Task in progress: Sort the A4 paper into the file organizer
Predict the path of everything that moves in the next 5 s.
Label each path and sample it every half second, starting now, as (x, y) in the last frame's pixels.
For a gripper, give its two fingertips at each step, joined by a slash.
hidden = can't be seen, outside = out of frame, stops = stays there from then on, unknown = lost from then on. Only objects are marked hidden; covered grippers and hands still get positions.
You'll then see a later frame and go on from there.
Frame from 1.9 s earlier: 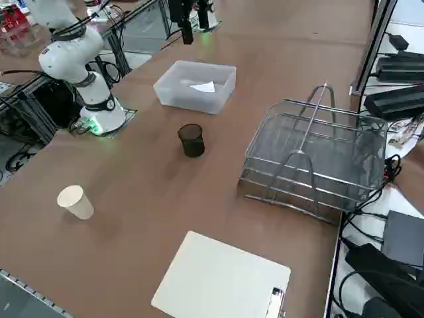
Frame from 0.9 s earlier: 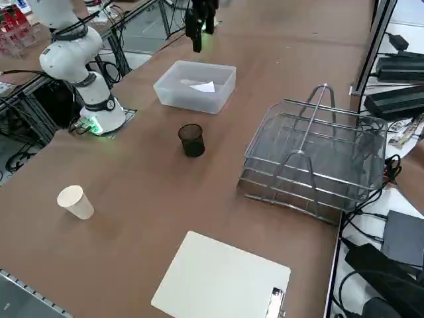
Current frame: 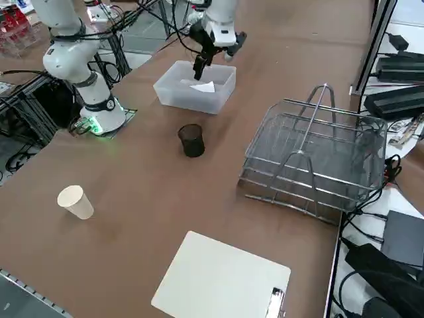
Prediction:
white A4 paper sheet: (197, 89) (197, 89) (197, 89) (197, 89) (197, 89) (202, 83) (206, 78) (215, 67) (224, 71) (234, 80) (244, 86)
gripper: (197, 78)/(208, 65) (191, 85)/(200, 73) (189, 88)/(196, 78) (183, 92)/(190, 82) (184, 89)/(187, 85) (185, 83)/(185, 83) (194, 64)/(194, 64) (199, 50)/(199, 49) (203, 56)/(203, 55) (221, 46)/(221, 46) (239, 29)/(240, 29)

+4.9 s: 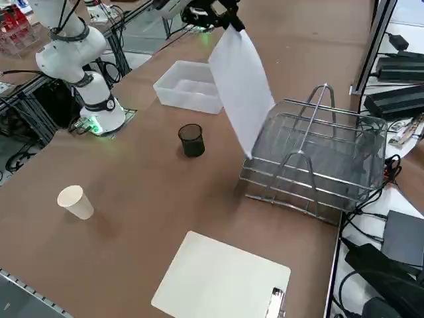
white A4 paper sheet: (241, 87) (253, 84) (264, 80) (276, 80) (287, 82) (282, 103) (277, 124) (287, 131) (297, 137) (305, 142) (313, 144)
gripper: (237, 32)/(237, 31) (247, 22)/(248, 22) (262, 23)/(262, 23) (273, 22)/(274, 21) (282, 30)/(283, 30) (291, 49)/(292, 49) (285, 65)/(285, 65) (273, 80)/(273, 80) (270, 91)/(271, 91) (272, 101)/(272, 101) (278, 104)/(279, 104)

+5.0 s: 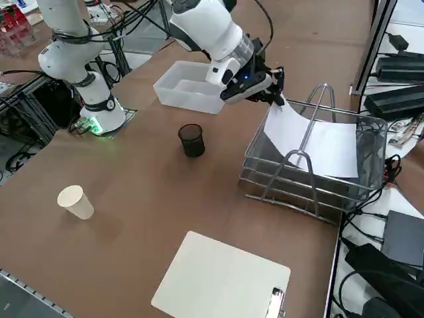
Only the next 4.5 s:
gripper: (278, 104)/(279, 104) (284, 107)/(285, 107) (288, 108)/(289, 108) (284, 108)/(294, 105) (262, 105)/(290, 94) (243, 88)/(269, 73) (224, 74)/(242, 54) (209, 62)/(224, 43) (198, 52)/(212, 35) (192, 47)/(206, 32)

